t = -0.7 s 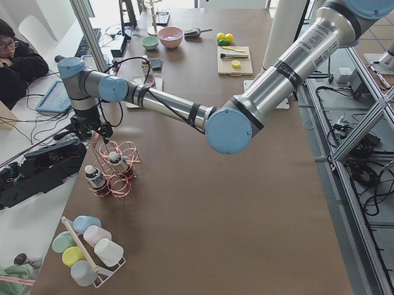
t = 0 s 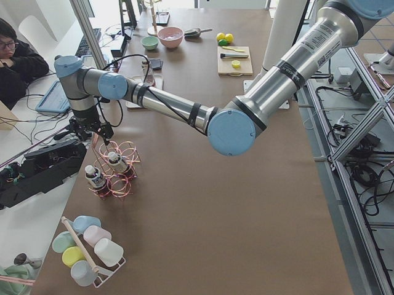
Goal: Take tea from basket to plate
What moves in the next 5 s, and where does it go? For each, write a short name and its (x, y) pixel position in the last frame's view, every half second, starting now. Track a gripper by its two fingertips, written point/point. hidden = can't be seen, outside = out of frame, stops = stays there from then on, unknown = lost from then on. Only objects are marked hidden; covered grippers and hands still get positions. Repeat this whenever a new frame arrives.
robot's left gripper: (87, 140)/(107, 144) (78, 130)/(102, 133) (72, 155)/(103, 153) (76, 214)/(111, 201) (72, 237)/(105, 217) (90, 227)/(106, 202) (127, 223)/(130, 198) (142, 210)/(142, 187) (150, 206)/(149, 185) (157, 210)/(155, 189) (159, 211)/(157, 189)

